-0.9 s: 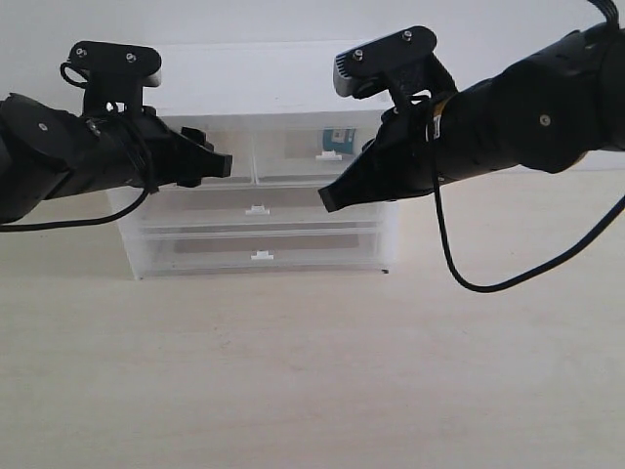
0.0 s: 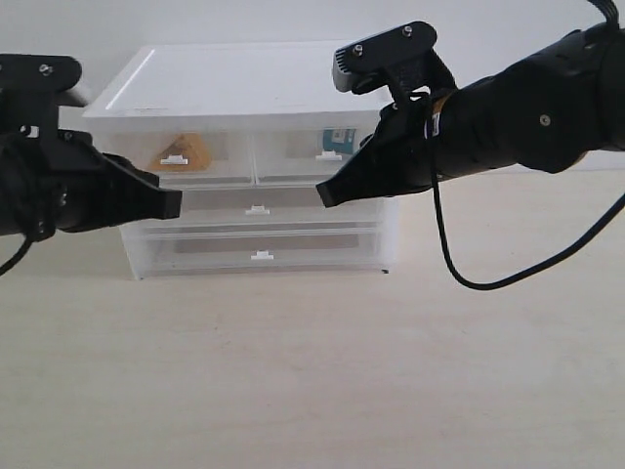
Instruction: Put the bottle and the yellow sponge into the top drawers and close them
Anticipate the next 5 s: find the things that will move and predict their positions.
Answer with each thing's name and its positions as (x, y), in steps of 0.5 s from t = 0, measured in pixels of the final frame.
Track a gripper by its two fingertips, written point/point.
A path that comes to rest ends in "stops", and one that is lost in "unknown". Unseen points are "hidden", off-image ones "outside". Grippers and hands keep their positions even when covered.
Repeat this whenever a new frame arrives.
robot's left gripper: (155, 185)/(161, 186) (43, 257)/(48, 257) outside (11, 324)/(15, 324) (11, 324)/(15, 324) outside outside outside outside outside outside
robot's right gripper: (359, 170)/(360, 170) (368, 182)/(368, 182) (511, 211)/(511, 211) (529, 297)/(530, 297) (530, 303)/(530, 303) stops

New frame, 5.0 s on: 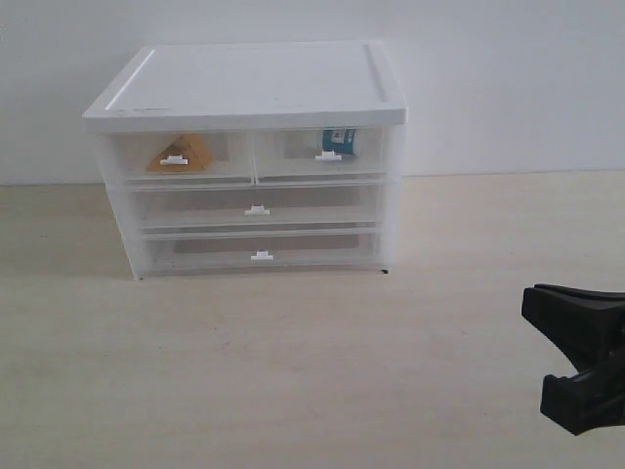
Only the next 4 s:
robot's right gripper: (530, 302)/(530, 302) (556, 296)/(557, 296) outside outside outside stops

